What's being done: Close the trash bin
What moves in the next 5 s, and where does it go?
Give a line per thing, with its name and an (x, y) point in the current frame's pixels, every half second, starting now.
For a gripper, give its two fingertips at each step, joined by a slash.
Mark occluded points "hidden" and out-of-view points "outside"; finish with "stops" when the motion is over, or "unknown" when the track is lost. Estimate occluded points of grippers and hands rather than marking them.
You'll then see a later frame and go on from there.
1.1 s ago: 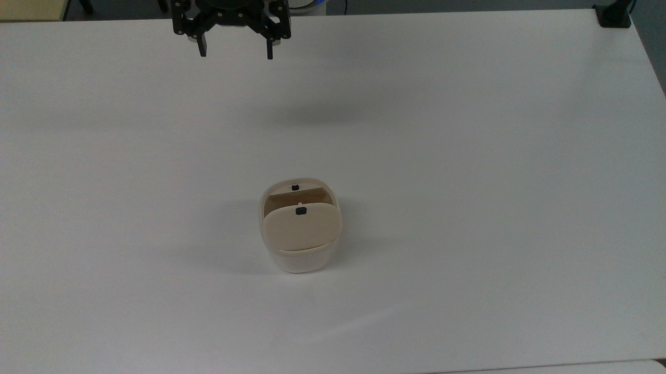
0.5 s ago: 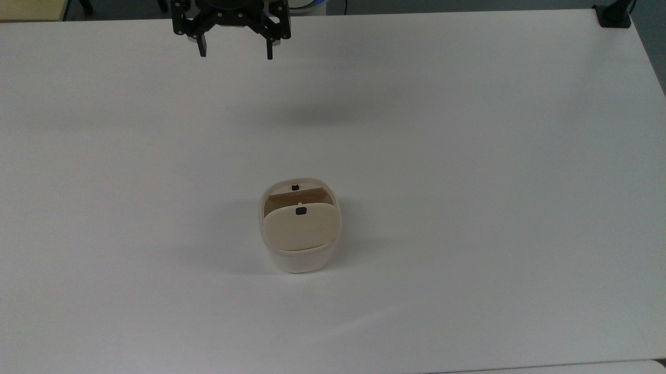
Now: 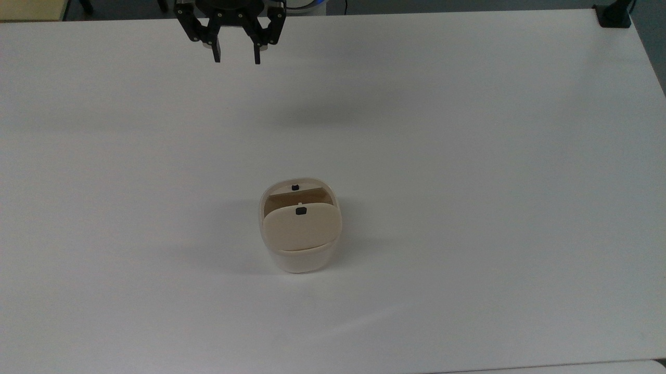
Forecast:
beige trash bin lid: (302, 226) (302, 226) (302, 226) (302, 226) (302, 226) (302, 226) (302, 226) (302, 226) (302, 226) (300, 215) (300, 213)
gripper: (221, 60)/(258, 61) (239, 65)/(240, 65) (239, 71)/(240, 71) (236, 96)/(237, 96) (244, 105)/(245, 105) (274, 124)/(275, 123) (290, 179)/(290, 179) (298, 215)/(299, 215) (305, 225)/(306, 225) (288, 207)/(288, 207) (284, 196)/(285, 196)

